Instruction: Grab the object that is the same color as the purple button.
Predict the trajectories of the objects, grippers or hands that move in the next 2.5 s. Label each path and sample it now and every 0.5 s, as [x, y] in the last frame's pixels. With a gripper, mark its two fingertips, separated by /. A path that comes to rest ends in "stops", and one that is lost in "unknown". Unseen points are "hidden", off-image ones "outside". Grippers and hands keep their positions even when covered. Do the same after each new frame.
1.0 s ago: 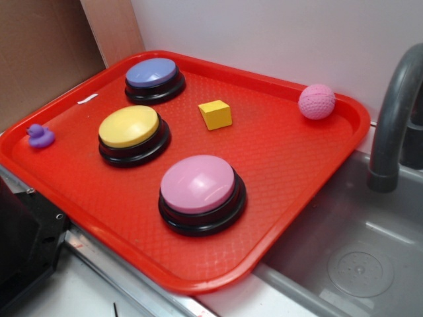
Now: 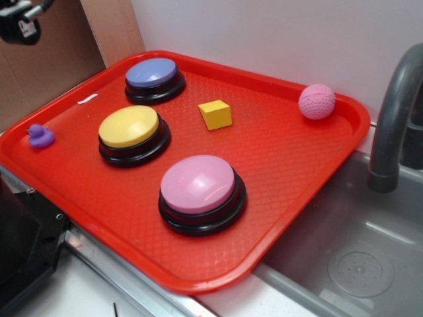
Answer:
purple rubber duck: [41, 137] [41, 137] [41, 137] [40, 138] [36, 142] [27, 139]
robot's right gripper: outside/[26, 38] outside/[15, 75] [0, 118]/[46, 110] [19, 138]/[62, 135] [28, 144]/[56, 142] [16, 118]/[41, 116]

